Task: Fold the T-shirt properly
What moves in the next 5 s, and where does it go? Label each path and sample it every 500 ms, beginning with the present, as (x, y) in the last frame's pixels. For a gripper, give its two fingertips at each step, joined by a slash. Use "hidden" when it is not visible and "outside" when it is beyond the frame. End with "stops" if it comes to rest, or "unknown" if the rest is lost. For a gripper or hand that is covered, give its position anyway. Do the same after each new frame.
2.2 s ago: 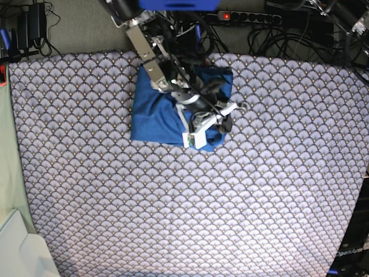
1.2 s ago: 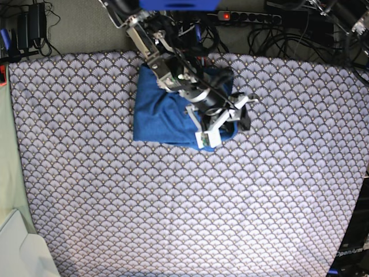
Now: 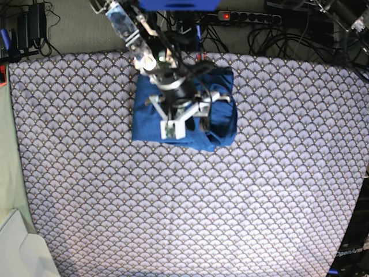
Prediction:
robot's left gripper: outside outside/(368, 124) outside outside/(361, 134) (353, 123)/(325, 138) (297, 124)/(266, 130) (238, 125)/(205, 125) (219, 119)/(188, 119) (204, 117)/(175, 114) (198, 112)/(193, 111) (192, 120)/(187, 116)
robot's right gripper: (210, 129)/(196, 129) (203, 109)/(190, 107) (211, 104)/(198, 103) (159, 129)/(142, 128) (129, 132)/(122, 131) (106, 141)/(93, 138) (105, 142)/(92, 140) (105, 148)/(92, 145) (105, 147)/(92, 145) (105, 147)/(92, 145) (75, 155)/(64, 150)

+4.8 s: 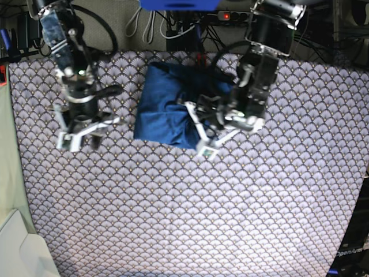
blue T-shirt: (182, 106) (171, 112) (162, 121) (156, 127) (154, 127) (155, 130) (156, 134) (157, 136) (157, 137) (159, 139) (160, 140)
robot's left gripper: (199, 116)/(193, 114) (183, 128)/(179, 124) (163, 136)/(161, 130) (152, 145)/(151, 139) (149, 147)/(148, 139) (157, 179)/(149, 149) (167, 178)/(159, 149) (166, 172)/(161, 153) (169, 161)/(169, 159) (177, 173)/(176, 171) (181, 171)/(179, 167)
robot's right gripper: (98, 149)/(86, 146) (42, 154)/(32, 147) (17, 139)/(9, 130) (8, 135)/(1, 125) (9, 135)/(2, 125) (9, 135)/(2, 126) (9, 134)/(2, 125) (9, 134)/(2, 125) (9, 134)/(2, 125) (10, 134)/(3, 125) (13, 133)/(6, 124)

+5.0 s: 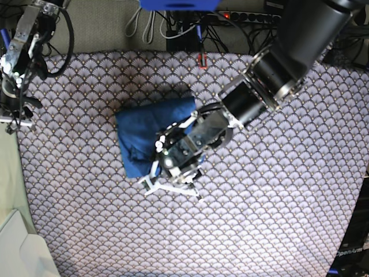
robot's left gripper: (181, 171)/(179, 167) (185, 198)/(171, 166) (189, 205)/(174, 173) (192, 204)/(178, 172) (194, 207)/(181, 171) (208, 218)/(186, 185) (206, 214)/(185, 181) (193, 203)/(188, 163) (289, 226)/(269, 193) (356, 178)/(342, 145) (367, 166)/(351, 134)
robot's right gripper: (13, 133)/(6, 124) (13, 133)/(6, 124) (12, 136)/(5, 127) (12, 136)/(5, 127) (13, 135)/(6, 126) (13, 135)/(6, 126) (44, 138)/(34, 131) (51, 145)/(41, 139) (84, 152)/(73, 148) (140, 168)/(135, 168) (132, 124)/(131, 124)

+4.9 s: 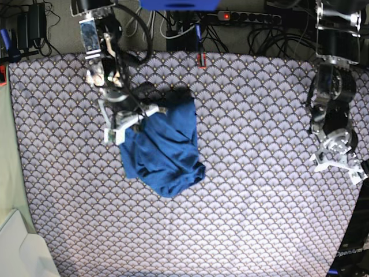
robot's left gripper: (365, 167)/(350, 135) (368, 168)/(353, 136) outside/(361, 133) outside/(360, 125) outside/(359, 123) outside/(357, 119) outside (366, 75)/(365, 74) (342, 53)/(341, 53) (309, 14)/(308, 14) (299, 5)/(298, 5)
robot's right gripper: (142, 130)/(141, 130) (120, 116)/(119, 116) (169, 154)/(167, 154) (182, 167)/(181, 167) (192, 179)/(191, 179) (165, 185)/(164, 185) (103, 152)/(101, 152) (55, 111)/(54, 111) (24, 73)/(23, 73) (16, 43)/(15, 43) (39, 11)/(38, 11)

